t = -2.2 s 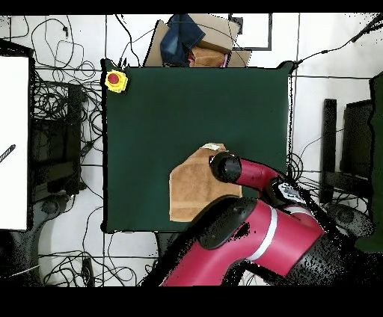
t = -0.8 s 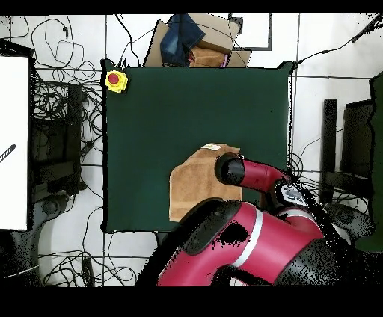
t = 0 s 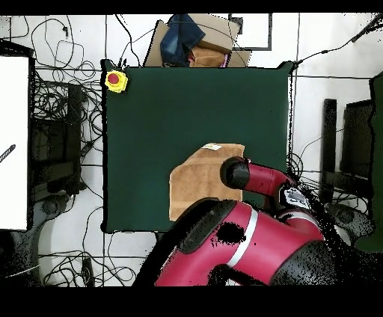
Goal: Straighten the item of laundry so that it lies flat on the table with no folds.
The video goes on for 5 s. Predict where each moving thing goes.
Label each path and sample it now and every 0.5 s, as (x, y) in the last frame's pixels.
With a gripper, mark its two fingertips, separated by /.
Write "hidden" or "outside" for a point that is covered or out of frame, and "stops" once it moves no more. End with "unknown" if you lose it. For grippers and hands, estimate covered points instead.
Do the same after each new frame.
gripper: (234, 163)/(244, 162) (222, 154)/(231, 153) (208, 146)/(218, 145) (206, 145)/(216, 145) (197, 147)/(207, 147) (191, 146)/(200, 146) (191, 146)/(200, 146) (191, 146)/(201, 146) (195, 152)/(205, 152) (196, 158)/(206, 158) (191, 158)/(200, 157)

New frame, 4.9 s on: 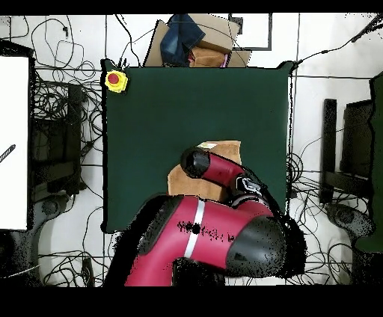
tan towel: (205, 182) (205, 182) (205, 182) (205, 182) (205, 182) (205, 182) (205, 182) (207, 182) (213, 185) stops
gripper: (191, 158)/(201, 158) (191, 158)/(200, 157) (191, 158)/(200, 156) (191, 158)/(200, 156) (191, 158)/(200, 156) (191, 158)/(200, 156) (191, 158)/(200, 157) (193, 158)/(202, 157) (207, 164)/(216, 163) (209, 166)/(219, 165) (209, 166)/(218, 164)

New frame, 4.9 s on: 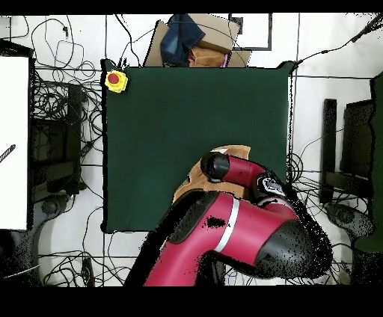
tan towel: (215, 186) (216, 187) (218, 189) (224, 195) (235, 200) (235, 200) (227, 201) (222, 200) stops
gripper: (209, 166)/(218, 164) (210, 167)/(220, 165) (215, 171)/(224, 168) (229, 178)/(238, 175) (242, 186)/(252, 184) (240, 185)/(250, 183) (229, 187)/(239, 184) (220, 199)/(230, 196) (212, 195)/(222, 193) (203, 177)/(212, 174) (203, 177)/(212, 174)

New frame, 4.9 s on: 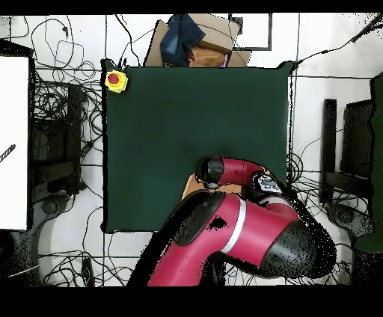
gripper: (203, 177)/(212, 174) (204, 178)/(214, 175) (212, 169)/(222, 167) (200, 145)/(210, 142) (193, 133)/(202, 131) (198, 133)/(207, 132) (198, 133)/(207, 132) (202, 138)/(211, 137) (214, 157)/(223, 156) (215, 168)/(224, 166) (212, 166)/(221, 164)

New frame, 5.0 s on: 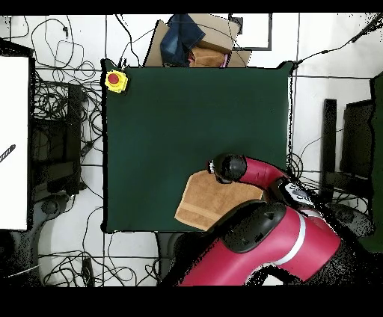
gripper: (212, 166)/(221, 164) (209, 168)/(219, 167) (206, 178)/(215, 176) (207, 183)/(216, 180) (206, 184)/(216, 182) (208, 209)/(217, 206) (210, 227)/(219, 224) (208, 194)/(217, 191) (206, 182)/(216, 181) (212, 183)/(222, 182) (219, 179)/(229, 178)

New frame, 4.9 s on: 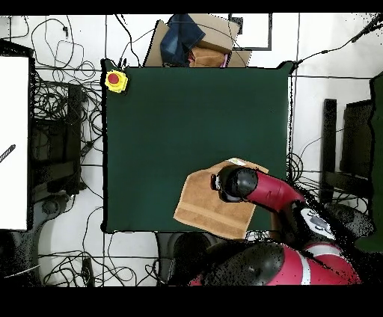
gripper: (219, 181)/(229, 181) (211, 160)/(221, 158) (200, 146)/(210, 145) (205, 150)/(214, 149) (207, 150)/(216, 149) (207, 150)/(216, 149) (207, 150)/(217, 149) (207, 152)/(217, 151) (207, 153)/(216, 153) (206, 154)/(216, 153) (202, 156)/(211, 153)

